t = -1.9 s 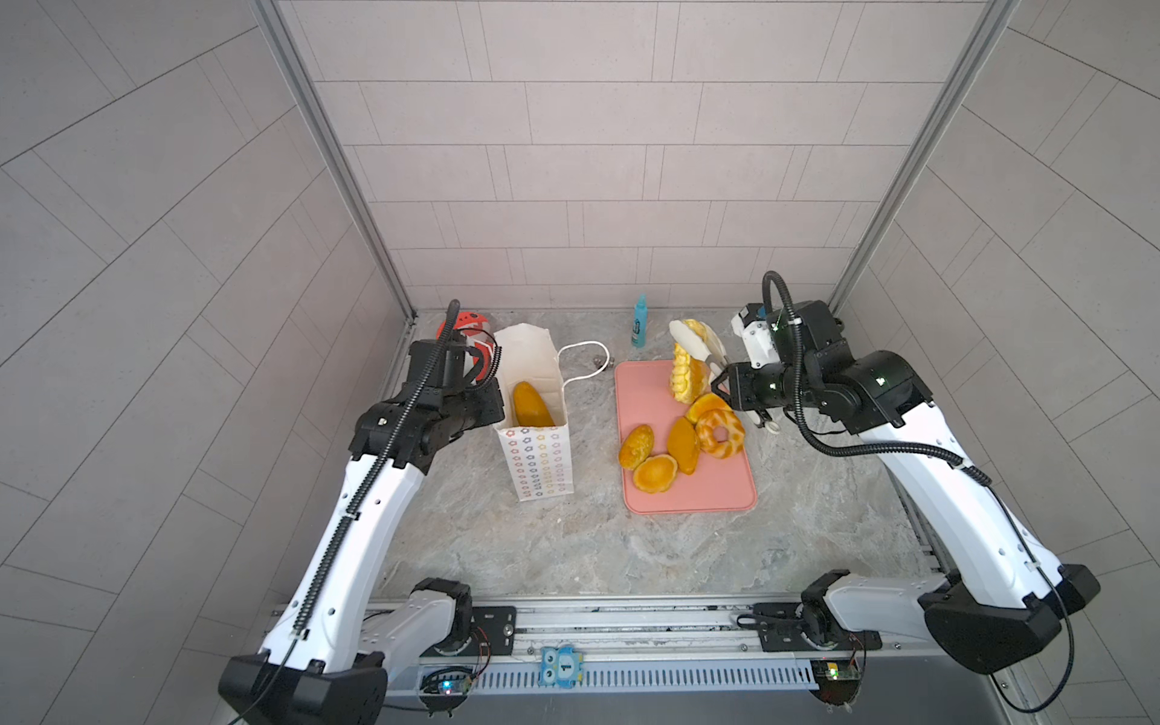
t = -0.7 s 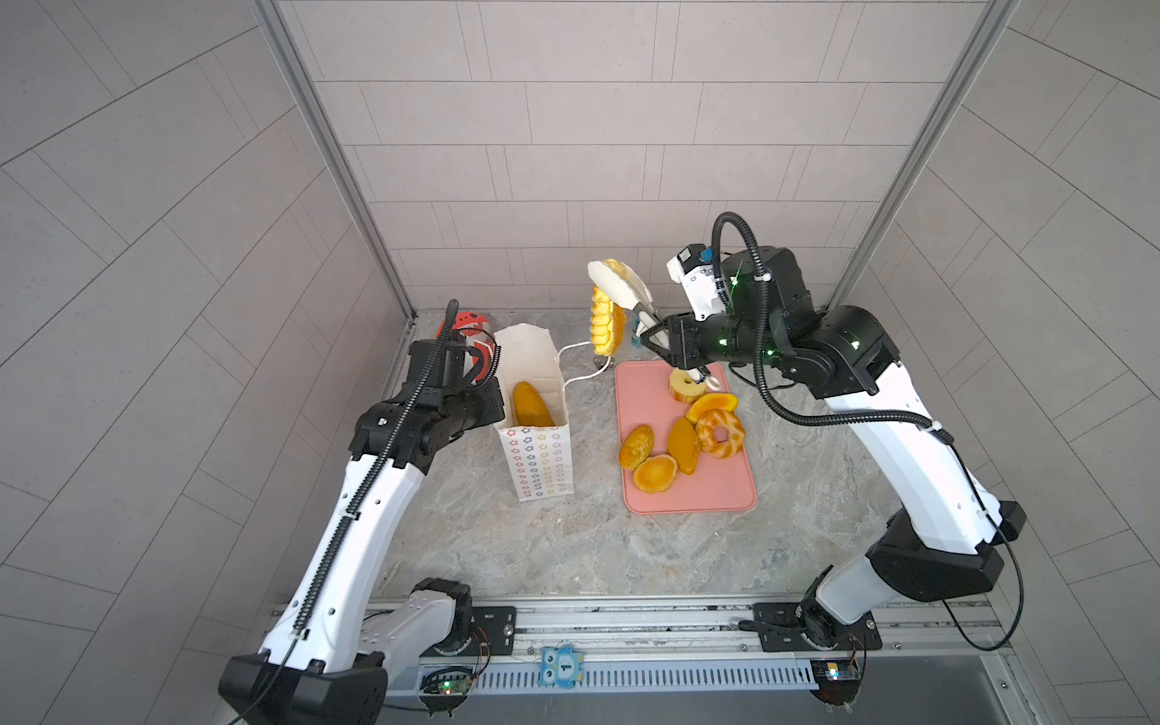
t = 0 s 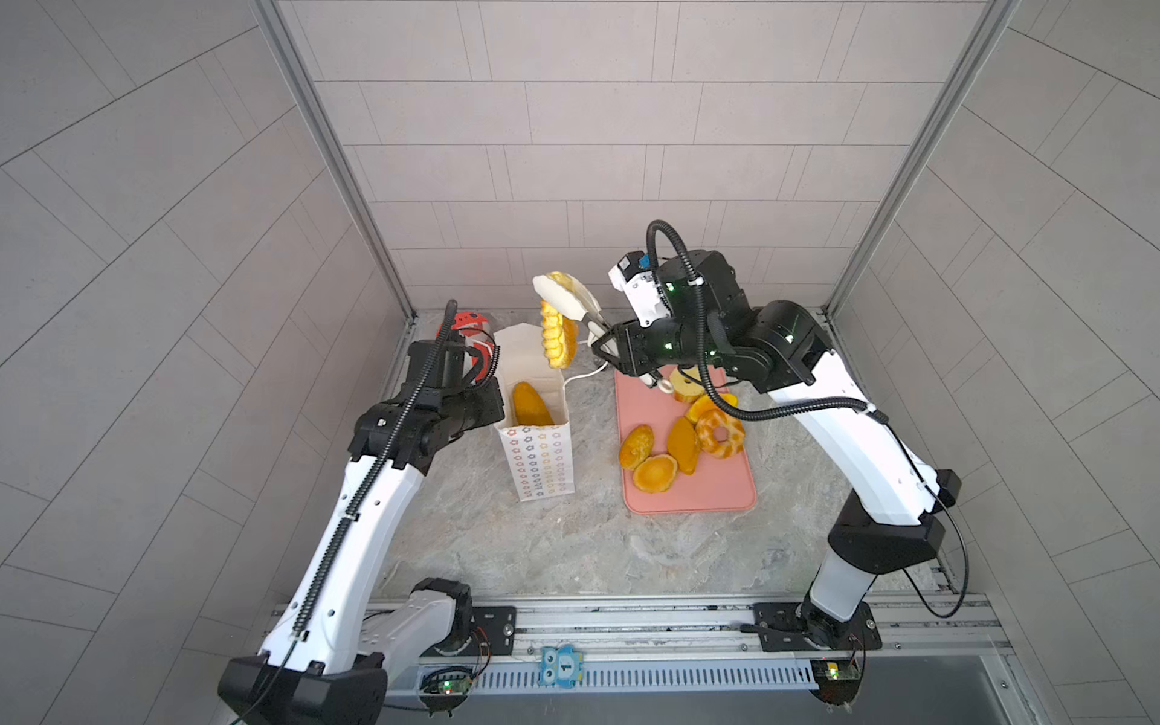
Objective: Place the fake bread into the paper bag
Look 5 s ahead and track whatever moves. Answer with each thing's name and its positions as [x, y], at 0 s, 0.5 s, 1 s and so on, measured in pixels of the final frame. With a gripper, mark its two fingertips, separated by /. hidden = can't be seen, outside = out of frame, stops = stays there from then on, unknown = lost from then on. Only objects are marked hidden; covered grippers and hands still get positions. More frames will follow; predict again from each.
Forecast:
ridged yellow bread: [560, 323] [543, 342] [539, 356] [543, 374] [547, 413] [546, 418] [545, 424] stops
white-tipped tongs: [600, 332] [580, 348] [573, 359] [574, 368] [573, 366] [586, 357] [600, 348] [623, 339] [673, 365] [707, 411] [726, 446]
right gripper: [591, 344]/[611, 330] [573, 361]/[591, 346] [568, 372]/[585, 355] [568, 379]/[586, 362] [565, 381]/[589, 361] [579, 372]/[602, 352] [593, 362]/[615, 344] [616, 353]/[638, 335] [665, 377]/[688, 361] [698, 421]/[720, 407] [716, 456]/[737, 442]

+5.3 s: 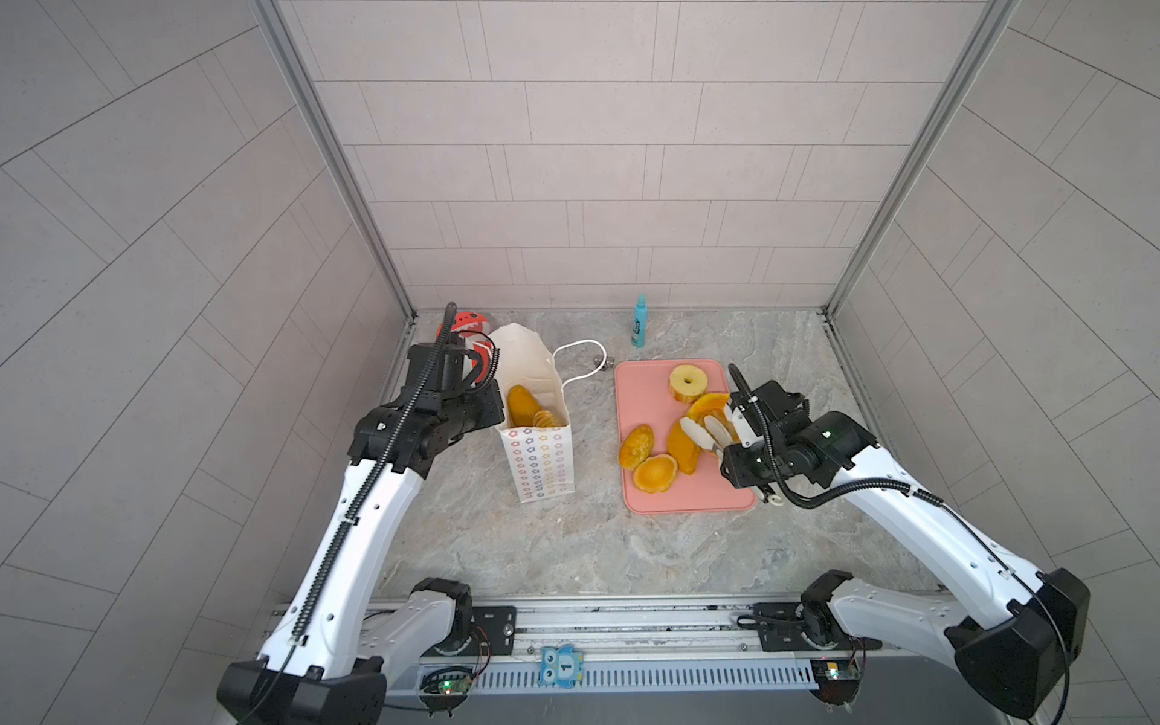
oval orange bread: [683, 444] [683, 444] [683, 444] [683, 444] [681, 443] [681, 439] [684, 423] [686, 410] [689, 393] [691, 372] [694, 352]
white-tipped tongs: [730, 459] [729, 475] [726, 481] [723, 484] [723, 483] [725, 481] [729, 468] [731, 458] [735, 444] [739, 428] [744, 411]
right gripper: [720, 468]/[739, 455] [718, 484]/[736, 469] [714, 488]/[734, 474] [710, 491]/[730, 477] [710, 490]/[729, 477] [713, 489]/[730, 475] [717, 477]/[734, 464] [720, 467]/[737, 454] [724, 453]/[740, 441] [728, 437]/[745, 424] [731, 420]/[749, 408]

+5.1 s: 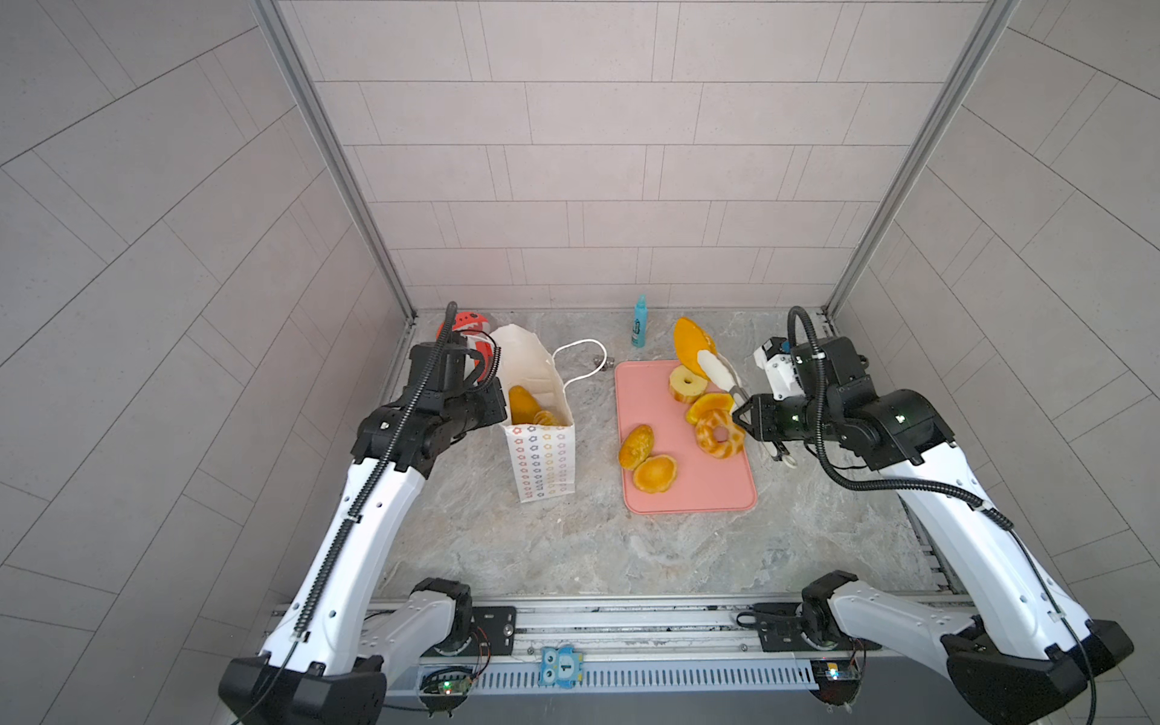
oval orange bread: [694, 348] [689, 314] [676, 285] [605, 301] [576, 319] [551, 339] [533, 355] [533, 381] [531, 420] hidden hidden
white-tipped tongs: [745, 408] [743, 379] [734, 355] [678, 368] [651, 382] [625, 395] [604, 402] [594, 408] [594, 406] [611, 397] [661, 376]
right gripper: [732, 417]/[750, 404] [729, 388]/[749, 375] [718, 364]/[739, 353] [665, 379]/[685, 366] [642, 393]/[660, 379] [616, 406]/[634, 391] [596, 413]/[613, 399] [589, 417]/[605, 402] [587, 419]/[607, 399] [603, 410]/[624, 391] [650, 390]/[673, 373]

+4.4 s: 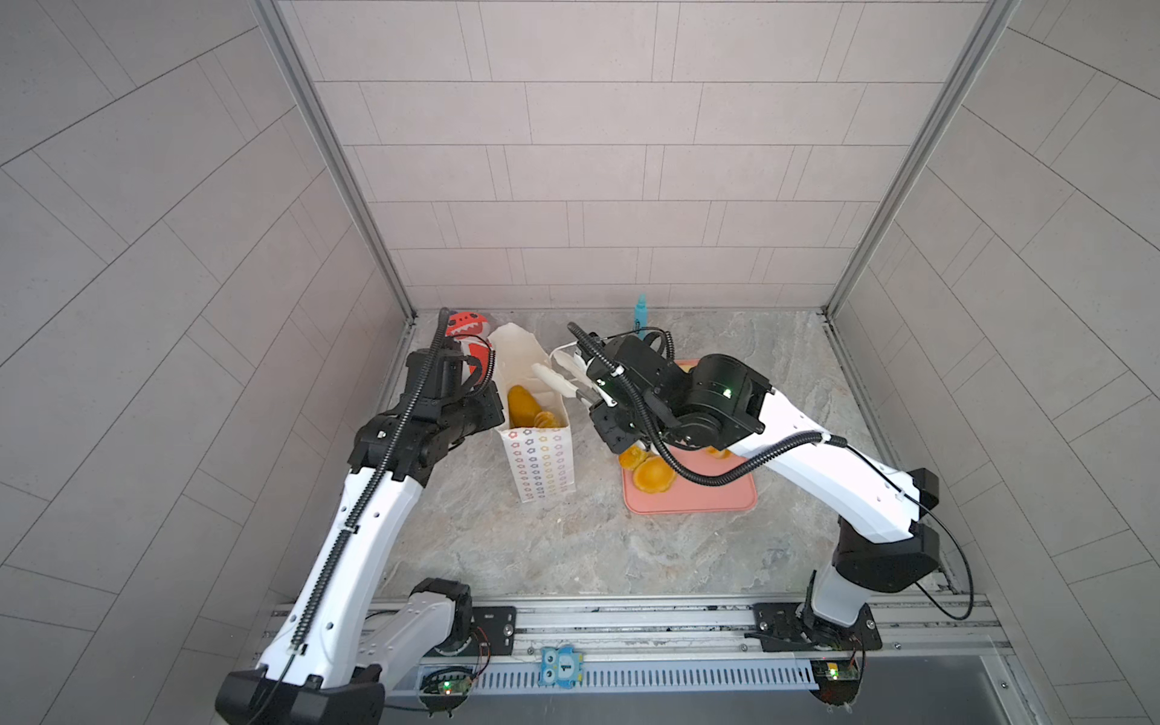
white-tipped tongs: [598, 402] [648, 381] [684, 384] [711, 416] [721, 447] [724, 469] [719, 483] [711, 491] stops
right gripper: [591, 415]/[611, 395] [638, 395]/[660, 378] [673, 398]/[697, 381] [700, 427]/[723, 411] [709, 456]/[733, 441] [711, 478]/[735, 464] [707, 492]/[730, 477] [700, 502]/[722, 484] stops

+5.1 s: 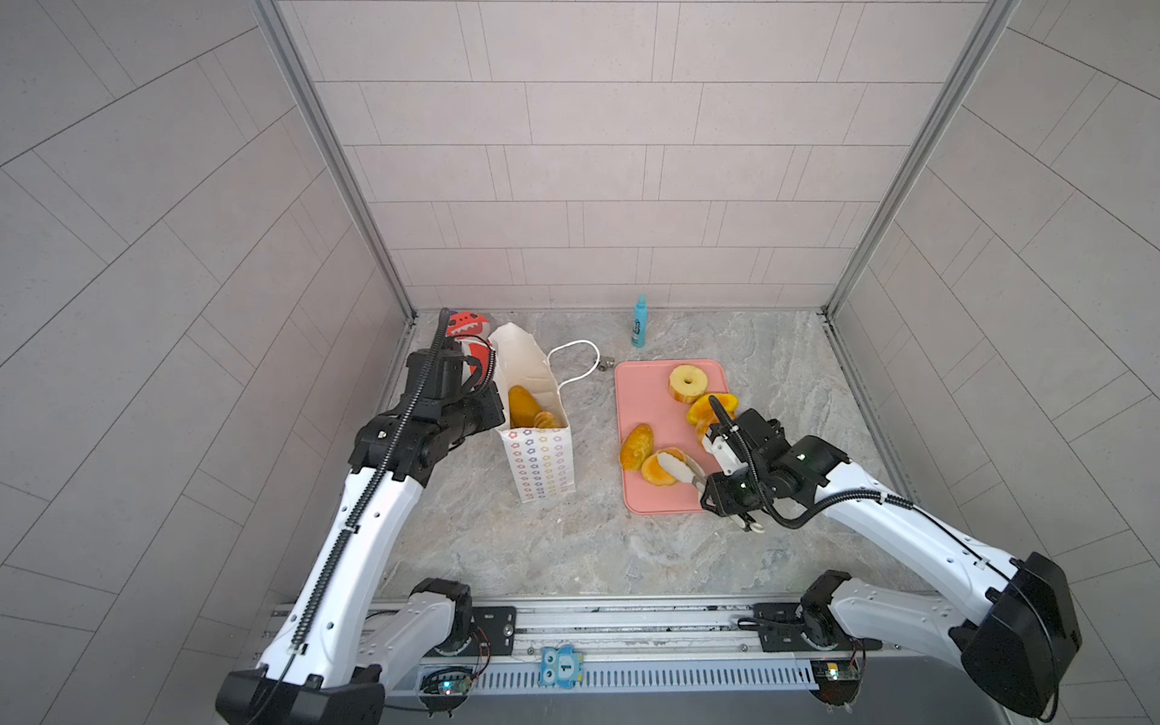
round tart-shaped bread: [663, 466] [676, 451] [685, 419] [686, 395] [687, 368] [678, 331] [646, 310] [600, 322] [570, 339] [551, 355] [544, 367]
white-tipped tongs: [709, 489] [720, 478] [729, 451] [732, 433] [736, 408] [728, 373] [703, 356] [666, 364] [639, 375] [616, 382] [605, 391]
right gripper: [700, 498]/[716, 484] [710, 488]/[727, 473] [718, 460]/[734, 448] [720, 442]/[738, 430] [723, 417]/[741, 404] [716, 383]/[735, 371] [690, 366]/[710, 354] [654, 375]/[674, 361] [629, 387]/[648, 372] [609, 395]/[625, 381] [599, 402]/[616, 387]

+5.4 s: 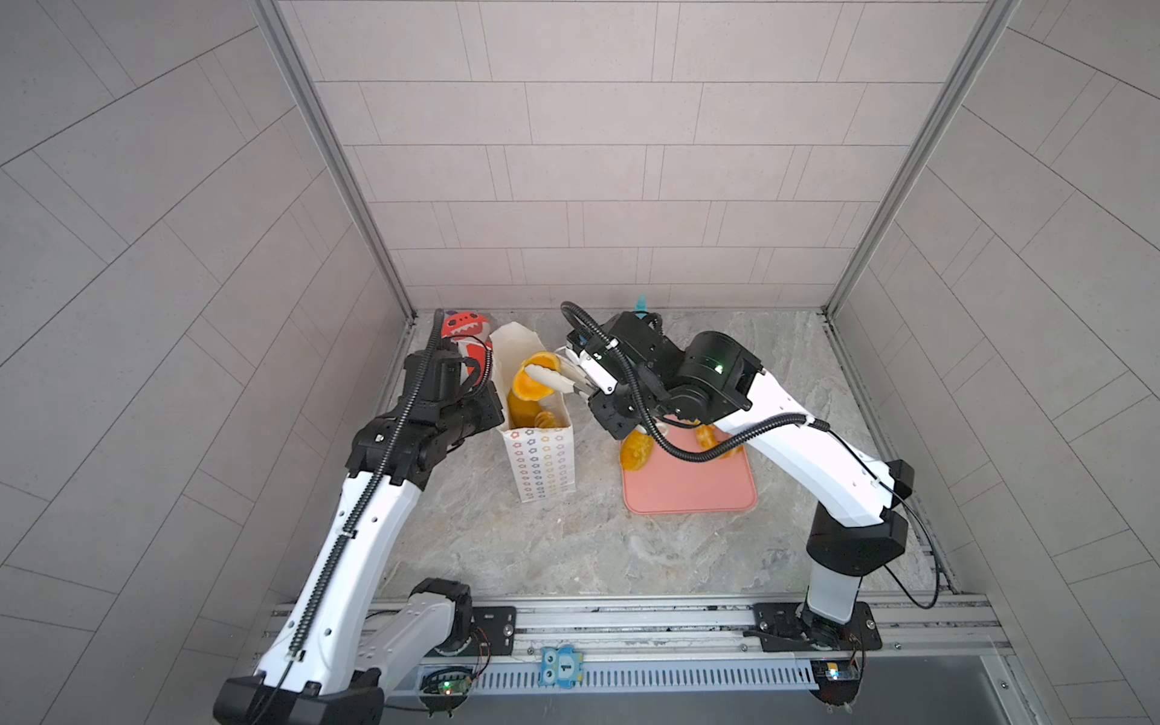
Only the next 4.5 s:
round tart-shaped bread: [536, 377] [536, 377] [527, 402] [522, 417] stops
white-tipped tongs: [594, 397] [594, 397] [594, 395] [596, 387] [627, 357] [668, 345] [702, 359] [698, 385] [694, 411] [691, 428]
right gripper: [589, 406]/[605, 391] [589, 406]/[605, 390] [588, 406]/[606, 387] [590, 400]/[610, 380] [621, 372]/[643, 352] [661, 362]/[684, 343] [693, 373]/[717, 357] [689, 398]/[712, 381] [685, 422]/[707, 406] [680, 437]/[701, 420]

